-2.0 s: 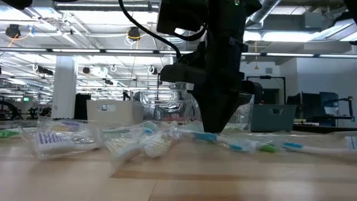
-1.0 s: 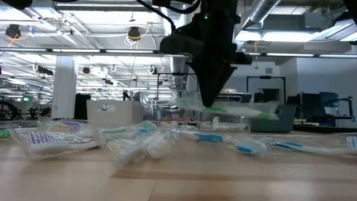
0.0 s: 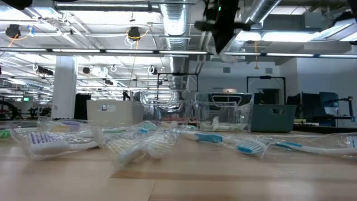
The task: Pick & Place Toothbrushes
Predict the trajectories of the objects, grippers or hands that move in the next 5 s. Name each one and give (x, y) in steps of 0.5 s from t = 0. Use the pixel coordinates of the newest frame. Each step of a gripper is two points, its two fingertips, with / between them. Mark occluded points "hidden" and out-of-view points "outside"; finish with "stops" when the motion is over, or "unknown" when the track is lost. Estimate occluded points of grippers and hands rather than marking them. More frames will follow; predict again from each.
wrapped green toothbrush: (226, 58) (222, 87) (222, 108) (222, 118) stops
robot's right gripper: (218, 52)/(218, 52) (214, 88)/(214, 88) (212, 96)/(212, 96) (212, 104)/(213, 104) (206, 95)/(215, 96) (197, 62)/(205, 65) (225, 42)/(231, 46) (241, 7)/(248, 16) outside outside (279, 14)/(283, 18)

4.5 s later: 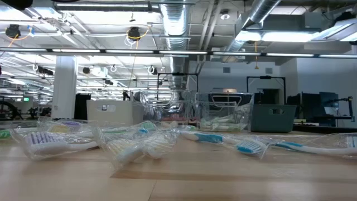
wrapped blue and white toothbrush: (318, 148) (318, 148) (318, 148) (318, 148) (318, 148) (318, 148) (318, 148) (318, 148) (318, 148) (311, 115) (292, 68)
robot's left gripper: outside outside (143, 2)/outside outside outside outside outside outside outside outside outside
robot's right gripper: outside (279, 14)/(283, 18) (277, 10)/(279, 16) (256, 1)/(260, 15) (233, 40)/(242, 65) (286, 82)/(301, 92) (269, 111)/(284, 110) (262, 137)/(276, 134) (266, 152)/(279, 148) (274, 145)/(275, 145) (266, 58)/(267, 58)

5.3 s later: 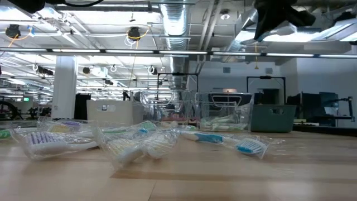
wrapped blue and white toothbrush: (272, 35) (261, 54) (258, 86) (261, 103) hidden hidden hidden hidden hidden hidden hidden
robot's right gripper: (256, 41)/(257, 41) (256, 59)/(257, 59) (258, 92)/(259, 92) (260, 110)/(261, 110) (258, 118)/(262, 118) (252, 110)/(266, 108) (240, 82)/(254, 81) (223, 65)/(235, 67) (223, 30)/(233, 39) outside outside

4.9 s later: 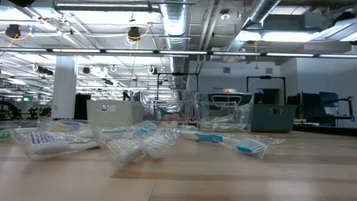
wrapped blue and white toothbrush: (222, 141) (222, 141) (223, 140) (230, 139) (242, 129) (254, 98) (266, 67) (261, 95) hidden hidden hidden
wrapped red and white toothbrush: (160, 142) (160, 142) (160, 142) (159, 144) (158, 148) stops
wrapped orange and white toothbrush: (132, 146) (132, 146) (132, 146) (131, 148) (128, 153) (126, 154) stops
wrapped purple and white toothbrush: (66, 143) (66, 143) (66, 143) (64, 143) (60, 143) stops
robot's right gripper: outside (180, 74)/(201, 79) (201, 123)/(212, 120) (207, 156)/(219, 152) (234, 121)/(235, 120) (258, 45)/(259, 45) (257, 61)/(257, 61) (251, 92)/(251, 92) (253, 117)/(253, 117) (250, 111)/(252, 110) (253, 107)/(258, 105)

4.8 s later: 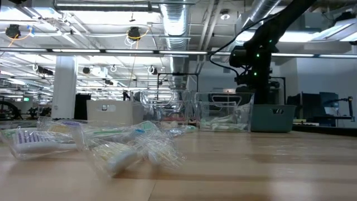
robot's right gripper: (253, 112)/(257, 110) (250, 91)/(258, 90) (251, 105)/(251, 105) (248, 117)/(248, 117) (239, 84)/(239, 84) (221, 28)/(221, 28) (200, 18)/(200, 18) (201, 61)/(201, 61) (191, 71)/(191, 71) (182, 44)/(182, 44) (204, 81)/(204, 81)

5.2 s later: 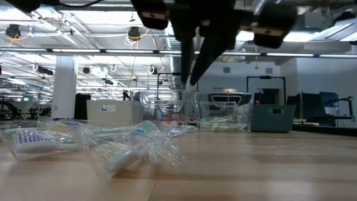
wrapped red and white toothbrush: (157, 150) (157, 150) (157, 150) (164, 149) (176, 148) (188, 148) (187, 137) (178, 119) (169, 102) (161, 85) (153, 70)
wrapped orange and white toothbrush: (125, 155) (125, 155) (125, 155) (129, 154) (136, 153) (142, 151) (135, 149) (118, 147) (102, 144) (95, 143) (95, 143)
wrapped purple and white toothbrush: (59, 142) (59, 142) (59, 142) (59, 142) (60, 142) (61, 142) (59, 142) (54, 141) (49, 140) stops
robot's right gripper: (192, 82)/(187, 81) (201, 97)/(179, 93) (196, 109)/(170, 104) (191, 129)/(163, 124) (178, 123)/(151, 119) (187, 137)/(159, 134) (199, 151)/(175, 149) (190, 154)/(188, 154) (188, 136)/(187, 136) (151, 61)/(151, 61) (155, 67)/(155, 67)

